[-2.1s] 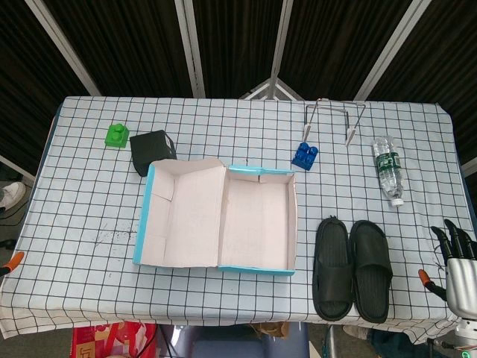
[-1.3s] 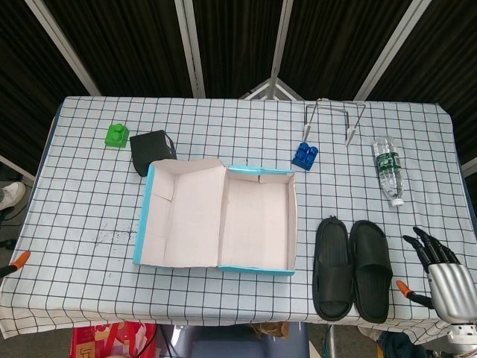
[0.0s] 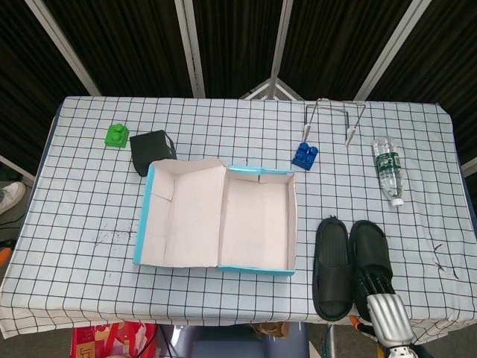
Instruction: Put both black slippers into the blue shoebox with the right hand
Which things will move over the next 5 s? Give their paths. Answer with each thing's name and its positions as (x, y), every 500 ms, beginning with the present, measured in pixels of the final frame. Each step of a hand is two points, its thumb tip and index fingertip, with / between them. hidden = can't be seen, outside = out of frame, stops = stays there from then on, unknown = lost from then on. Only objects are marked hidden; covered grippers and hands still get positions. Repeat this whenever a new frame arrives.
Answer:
black slipper: (332, 269) (332, 269) (332, 269) (332, 269) (332, 270) (331, 272) (331, 271) (342, 258) (348, 233) (314, 220) (284, 211)
right robot hand: (351, 316)/(359, 279) (343, 307)/(350, 272) (338, 306)/(346, 271) (331, 303)/(336, 269) (328, 303)/(333, 268) (328, 304)/(331, 269) (329, 303)/(332, 268) (341, 292)/(340, 254) (346, 266)/(348, 225) (316, 243)/(323, 204) (288, 225)/(295, 189)

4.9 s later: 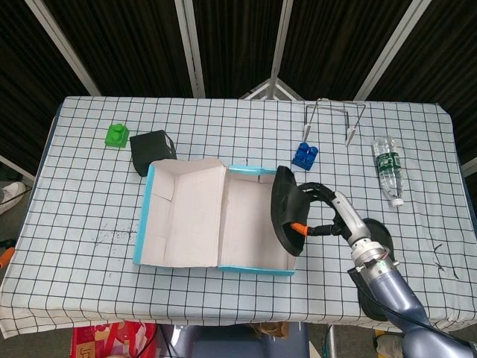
black slipper: (288, 211) (267, 210) (259, 205) (259, 202) (251, 210) (247, 207) (248, 207) (250, 209) (251, 209) stops
blue shoebox: (218, 218) (218, 218) (218, 218) (221, 213) (221, 213) (221, 213) (221, 213) (223, 210) (225, 207) stops
right robot hand: (292, 225)/(300, 189) (272, 222)/(277, 189) (262, 216)/(268, 185) (260, 213)/(267, 185) (253, 220)/(259, 192) (248, 218)/(256, 189) (249, 218)/(256, 189) (250, 223)/(258, 195) (252, 230)/(260, 200) (254, 235)/(262, 204) (254, 238)/(263, 207)

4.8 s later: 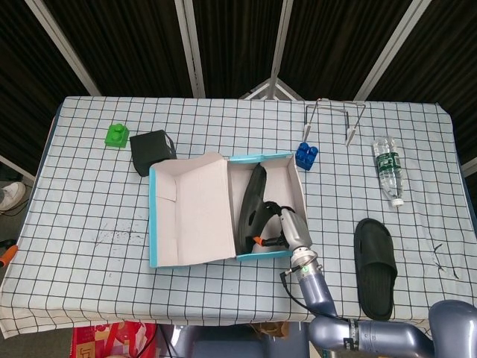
blue shoebox: (227, 209) (227, 209) (226, 210) (223, 216) stops
right robot hand: (254, 238)/(262, 206) (254, 239)/(263, 208) (254, 241)/(264, 209) (255, 244)/(262, 211) (256, 242)/(262, 207) (258, 236)/(265, 200) (259, 239)/(264, 199) (269, 233)/(271, 200) (302, 243)/(302, 228) (320, 290)/(320, 285) (299, 306)/(295, 299)

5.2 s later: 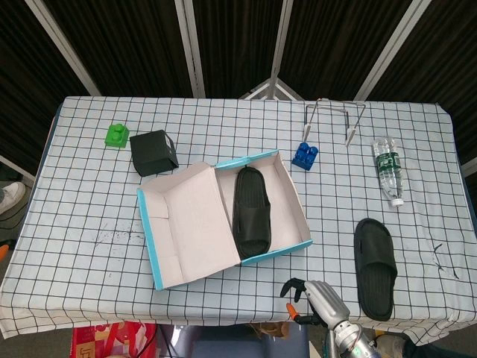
black slipper: (252, 213) (252, 213) (252, 213) (251, 211) (250, 207) (250, 207) (250, 207) (250, 207) (248, 205) (247, 204) (247, 199)
blue shoebox: (222, 219) (222, 219) (222, 219) (221, 216) (220, 212) (220, 212) (220, 212) (220, 212) (220, 207) (219, 204) (220, 198)
right robot hand: (288, 304)/(282, 295) (276, 298)/(267, 286) (264, 292)/(254, 280) (260, 278)/(249, 265) (257, 278)/(245, 266) (249, 289)/(235, 278) (238, 297)/(222, 288) (235, 287)/(216, 278) (229, 279)/(209, 271) (218, 276)/(198, 266) (220, 260)/(203, 261)

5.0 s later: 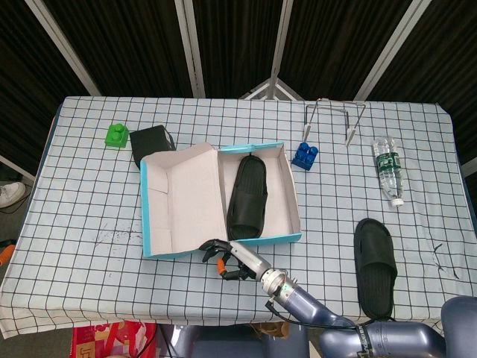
black slipper: (375, 268) (375, 268) (375, 268) (375, 268) (375, 268) (375, 268) (375, 268) (375, 270) (375, 276) (376, 274) (352, 251)
left robot hand: (13, 246)/(0, 207) (13, 246)/(0, 207) (12, 246)/(0, 207) (12, 246)/(0, 207) (15, 246)/(0, 207) (17, 247)/(0, 207) (19, 247)/(0, 207) stops
right robot hand: (220, 260)/(203, 261) (235, 257)/(224, 251) (279, 257)/(266, 236) (327, 257)/(314, 223) (362, 259)/(348, 224) (369, 266)/(359, 231) (370, 265)/(360, 230) (376, 265)/(365, 231) (377, 265)/(368, 233) (375, 261)/(367, 229) (355, 240)/(348, 205)

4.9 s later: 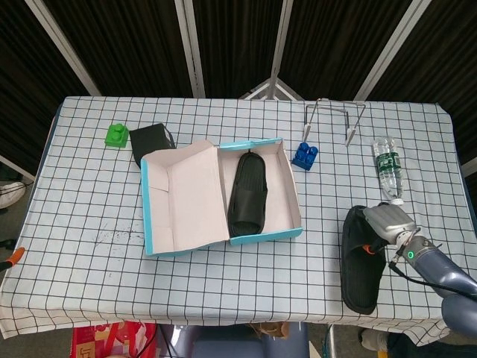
black slipper: (247, 196) (247, 196) (247, 196) (247, 196) (247, 196) (247, 196) (248, 197) (248, 199) (248, 203) stops
black slipper: (363, 259) (310, 222) (271, 193) (260, 182) (258, 178) (259, 173) (263, 179) (263, 187) (262, 195) (264, 198) (270, 196)
blue shoebox: (220, 195) (220, 195) (220, 195) (220, 195) (220, 195) (220, 195) (220, 196) (220, 200) (219, 206) (219, 211) (224, 208)
left robot hand: (22, 248)/(0, 207) (21, 247)/(0, 206) (23, 244)/(3, 203) (28, 240)/(8, 200) (31, 238)/(11, 197) stops
right robot hand: (364, 247)/(357, 213) (318, 213)/(314, 174) (282, 188)/(276, 150) (270, 178)/(263, 141) (267, 174)/(259, 139) (268, 171)/(262, 136) (272, 176)/(265, 144) (271, 185)/(265, 152) (269, 192)/(264, 159) (269, 192)/(265, 162) (274, 187)/(270, 160)

